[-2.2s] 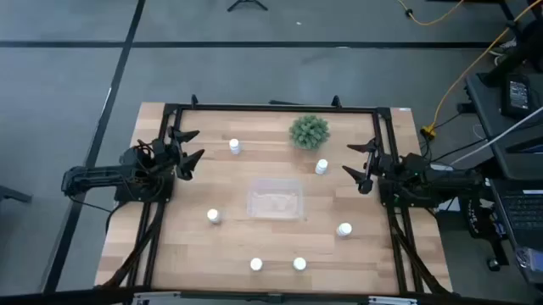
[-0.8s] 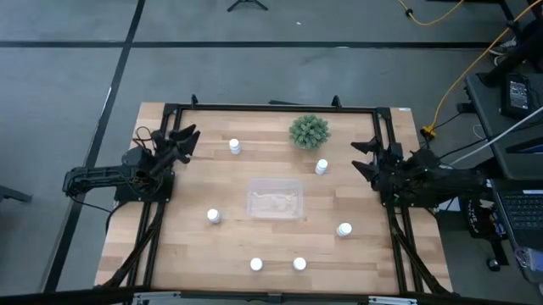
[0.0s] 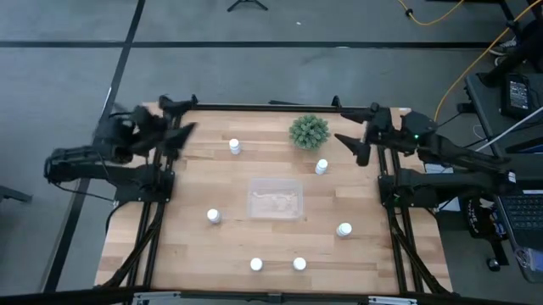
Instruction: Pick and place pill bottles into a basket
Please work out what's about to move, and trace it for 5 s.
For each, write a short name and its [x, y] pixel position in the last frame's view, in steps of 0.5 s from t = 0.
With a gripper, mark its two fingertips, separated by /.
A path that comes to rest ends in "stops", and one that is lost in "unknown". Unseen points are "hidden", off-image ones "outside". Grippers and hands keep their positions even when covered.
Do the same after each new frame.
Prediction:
white pill bottle: [234, 147] [234, 147] [234, 147] hidden hidden hidden hidden hidden [255, 141] [273, 160] [278, 181]
robot's left gripper: [202, 102]/[205, 122] [230, 105]/[240, 122] [233, 124]/[243, 139] [227, 137]/[238, 151] [231, 136]/[242, 150] [231, 138]/[241, 152] [228, 141]/[236, 150] [232, 145]/[237, 151] [255, 133]/[257, 141] [276, 160]/[278, 169] [272, 189]/[273, 197]
robot's right gripper: [334, 135]/[339, 115] [337, 143]/[338, 122] [346, 142]/[347, 120] [345, 144]/[346, 122] [345, 144]/[346, 122] [345, 144]/[346, 122] [345, 144]/[346, 122] [344, 144]/[345, 123] [343, 144]/[344, 123] [343, 146]/[343, 124] [346, 157]/[342, 136]

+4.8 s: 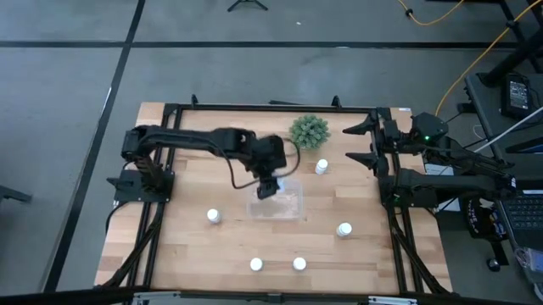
robot's left gripper: [276, 180]/[278, 189] [271, 196]/[272, 205] [275, 189]/[277, 198] [275, 186]/[280, 201] [279, 167]/[285, 183] [282, 120]/[288, 140] [249, 85]/[262, 106] [196, 53]/[216, 70] [197, 63]/[216, 78] stops
robot's right gripper: [345, 154]/[342, 132] [347, 159]/[342, 138] [352, 169]/[342, 148] [352, 169]/[342, 149] [352, 168]/[342, 148] [348, 137]/[346, 114] [327, 135]/[332, 115] [322, 144]/[329, 126] [323, 159]/[331, 145] [321, 172]/[331, 160] [316, 174]/[325, 162]

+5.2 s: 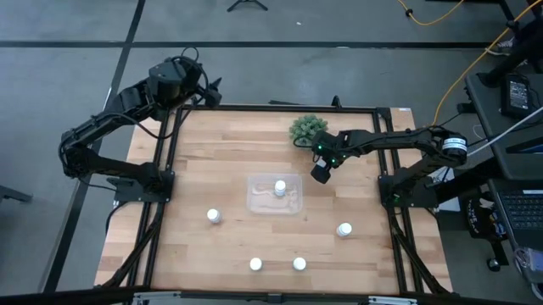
white pill bottle: [322, 167] hidden hidden [275, 165] [262, 174] [256, 184] stops
robot's left gripper: [202, 65]/[220, 79] [203, 66]/[221, 80] [203, 66]/[221, 80] [206, 67]/[223, 81] [207, 66]/[223, 83] [210, 68]/[225, 86] [210, 68]/[225, 86] [208, 68]/[224, 86] [208, 69]/[223, 86] [208, 69]/[223, 87] [212, 77]/[226, 95]
robot's right gripper: [316, 174]/[325, 163] [318, 172]/[322, 167] [306, 159]/[310, 152] [285, 164]/[287, 155] [262, 179]/[263, 170] [259, 190]/[260, 181] [257, 196]/[258, 188] [257, 194]/[258, 185] [258, 195]/[262, 180] [281, 176]/[286, 158] [322, 199]/[328, 183]

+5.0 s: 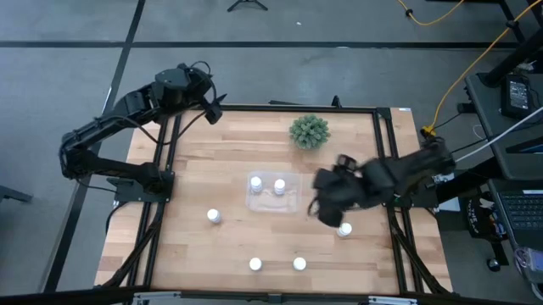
robot's right gripper: [322, 199]/[328, 183] [341, 219]/[348, 206] [341, 226]/[350, 215] [341, 223]/[352, 213] [338, 231]/[350, 221] [341, 235]/[353, 224] [339, 240]/[351, 229] [339, 240]/[351, 229] [339, 240]/[351, 229] [338, 239]/[348, 230] [338, 238]/[344, 231]

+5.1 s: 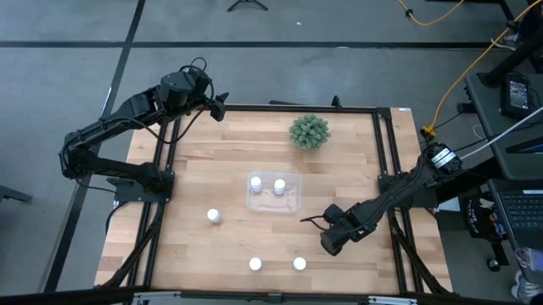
robot's left gripper: [211, 81]/[228, 93] [212, 80]/[228, 94] [212, 80]/[227, 94] [214, 74]/[229, 90] [213, 68]/[229, 84] [194, 53]/[215, 66] [190, 51]/[211, 62] [193, 51]/[213, 64] [196, 52]/[215, 66] stops
robot's right gripper: [336, 237]/[342, 230] [328, 220]/[334, 213] [314, 204]/[321, 197] [307, 194]/[313, 187] [299, 187]/[305, 181] [298, 186]/[302, 179] [293, 182]/[296, 174] [292, 197]/[295, 188] [290, 204]/[293, 196] stops

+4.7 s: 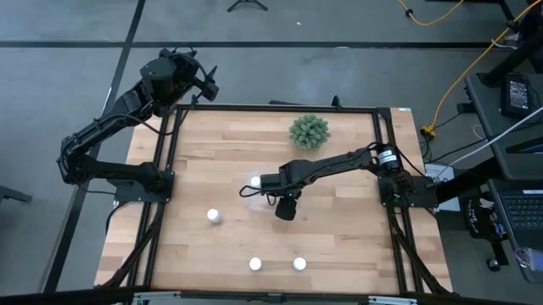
robot's left gripper: [197, 52]/[216, 66] [197, 52]/[216, 67] [198, 54]/[216, 69] [199, 62]/[215, 79] [212, 118]/[221, 131] [209, 164]/[218, 175] [205, 181]/[215, 193] [200, 189]/[206, 206] [197, 194]/[202, 211] [208, 201]/[215, 217] [212, 208]/[219, 223]
robot's right gripper: [287, 204]/[290, 196] [287, 205]/[291, 193] [287, 201]/[292, 188] [297, 169]/[303, 154] [319, 137]/[327, 122] [324, 139]/[331, 124] [327, 136]/[332, 120] [330, 121]/[337, 107] [322, 125]/[329, 112] [324, 138]/[328, 123] [332, 142]/[335, 126]

